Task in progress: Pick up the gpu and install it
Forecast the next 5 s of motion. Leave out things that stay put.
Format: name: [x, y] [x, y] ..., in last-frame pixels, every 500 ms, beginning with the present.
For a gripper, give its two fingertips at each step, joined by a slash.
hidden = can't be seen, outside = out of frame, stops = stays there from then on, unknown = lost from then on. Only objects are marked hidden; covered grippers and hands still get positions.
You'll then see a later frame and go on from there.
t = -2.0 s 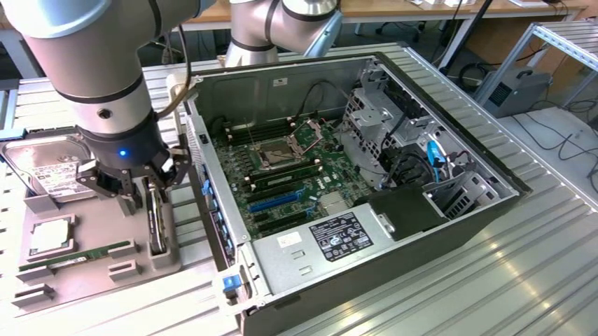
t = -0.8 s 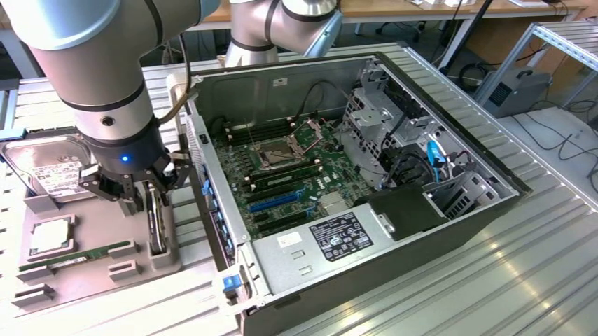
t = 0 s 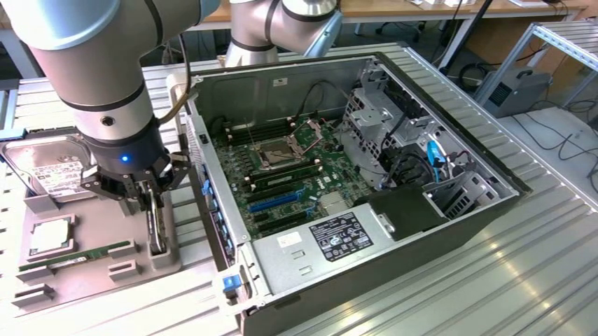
graphics card: [156, 218] [156, 218] [156, 218] [156, 218] [156, 218] [155, 217] [155, 215] [154, 214] [153, 212] [152, 210] [151, 207]
gripper: [163, 202]/[146, 206] [160, 203]/[149, 205] [160, 203]/[149, 205] [160, 203]/[149, 205] [160, 203]/[149, 205] [160, 202]/[148, 205] [160, 200]/[148, 203] [159, 198]/[147, 200] [158, 194]/[145, 197] [157, 192]/[144, 194] [156, 189]/[143, 191]

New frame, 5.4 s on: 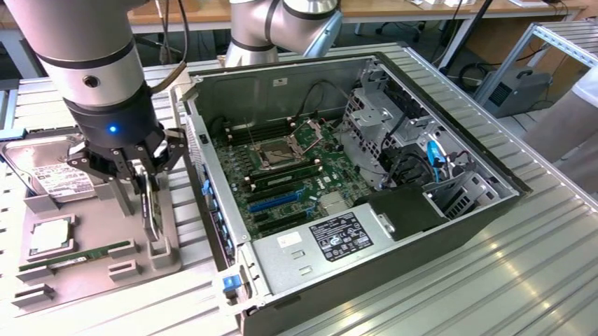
graphics card: [150, 205] [149, 203] [148, 200] [147, 198] [146, 196] [145, 193] [144, 190] [143, 187] [141, 182] [140, 176] [137, 169]
gripper: [155, 186]/[142, 189] [154, 183]/[141, 186] [153, 180]/[140, 183] [152, 177]/[139, 180] [151, 175]/[137, 177] [150, 171]/[136, 174] [149, 168]/[135, 171] [148, 165]/[134, 168] [146, 161]/[132, 164] [144, 153]/[129, 156] [141, 145]/[126, 148]

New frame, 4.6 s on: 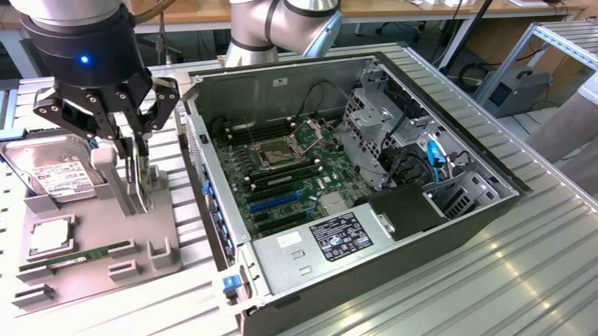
graphics card: [139, 175] [137, 168] [135, 163] [133, 159] [132, 155] [131, 152] [130, 149] stops
gripper: [143, 152]/[128, 154] [140, 143]/[125, 146] [139, 138]/[123, 140] [137, 134]/[121, 136] [136, 129]/[120, 132] [134, 125]/[118, 128] [133, 122]/[117, 124] stops

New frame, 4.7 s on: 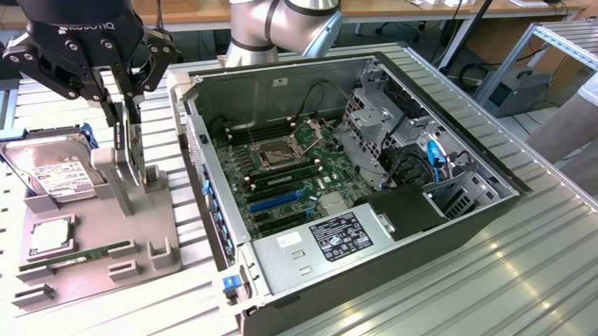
graphics card: [130, 146] [134, 145] [138, 144] [141, 143] [143, 143] [146, 141] [148, 141] [151, 140] [154, 139] [156, 139] [159, 138]
gripper: [134, 118]/[117, 120] [137, 118]/[120, 120] [140, 117]/[124, 119] [145, 117]/[128, 119] [147, 116]/[131, 118] [150, 116]/[134, 118] [153, 115]/[137, 117] [155, 115]/[139, 117] [159, 114]/[143, 116] [162, 114]/[146, 116] [165, 113]/[149, 115]

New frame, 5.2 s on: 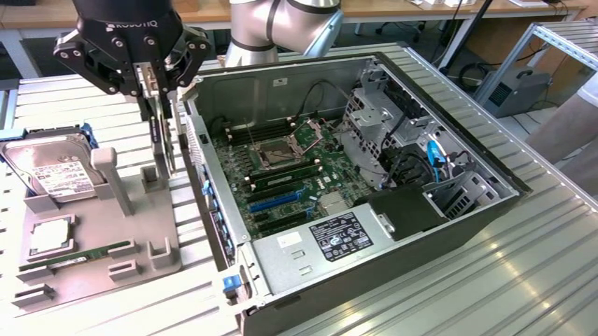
graphics card: [160, 138] [164, 137] [167, 136] [171, 135] [173, 135] [176, 134] [180, 134] [183, 133] [187, 132] [190, 132] [193, 131]
gripper: [166, 113]/[151, 115] [169, 113]/[153, 115] [172, 112]/[157, 114] [175, 112]/[160, 114] [178, 111]/[163, 113] [181, 111]/[166, 113] [184, 110]/[169, 112] [187, 110]/[172, 112] [190, 109]/[176, 111] [194, 109]/[179, 111] [197, 108]/[183, 110]

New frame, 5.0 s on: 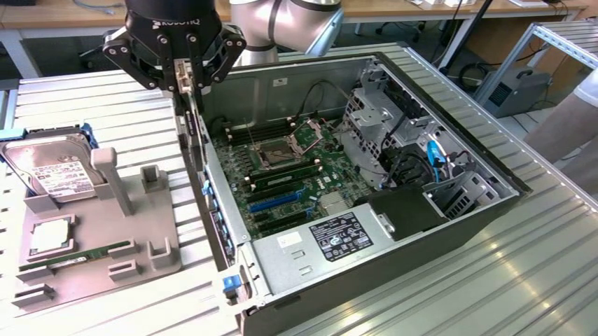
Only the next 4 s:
graphics card: [193, 131] [197, 130] [200, 129] [203, 129] [206, 128] [209, 127] [212, 127] [215, 126] [218, 126]
gripper: [197, 108]/[183, 110] [200, 108]/[186, 110] [204, 107]/[189, 109] [207, 107]/[193, 109] [210, 106]/[196, 108] [213, 106]/[199, 108] [216, 106]/[202, 107] [218, 105]/[204, 107] [222, 105]/[208, 107]

